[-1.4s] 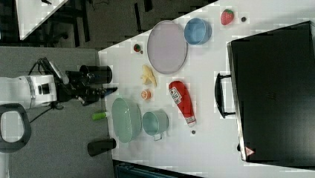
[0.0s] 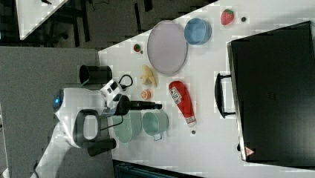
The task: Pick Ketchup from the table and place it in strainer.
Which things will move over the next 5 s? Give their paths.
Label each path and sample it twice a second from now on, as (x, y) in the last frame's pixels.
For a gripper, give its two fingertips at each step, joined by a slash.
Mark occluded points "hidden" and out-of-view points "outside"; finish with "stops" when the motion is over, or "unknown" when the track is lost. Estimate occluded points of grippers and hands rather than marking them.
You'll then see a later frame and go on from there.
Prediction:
red ketchup bottle: (183, 101) (183, 101) (183, 101) (182, 101) (176, 99) (160, 100) (137, 105) (127, 112) (116, 119) (116, 121) (125, 120)
robot gripper: (162, 106)/(155, 106) (171, 98)/(164, 96) (182, 99)/(175, 97) (191, 100)/(185, 99) (186, 100)/(180, 98) (170, 101)/(164, 99) (148, 107)/(142, 105) (137, 114)/(131, 113) (125, 122)/(121, 122) (122, 125)/(118, 125) (128, 125)/(124, 125)

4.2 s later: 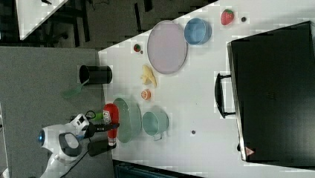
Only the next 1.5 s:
red ketchup bottle: (111, 122) (120, 120) (125, 119) (125, 119)
robot gripper: (120, 125)/(116, 125) (125, 125)/(121, 125) (122, 122)/(115, 120) (106, 115)/(93, 109)

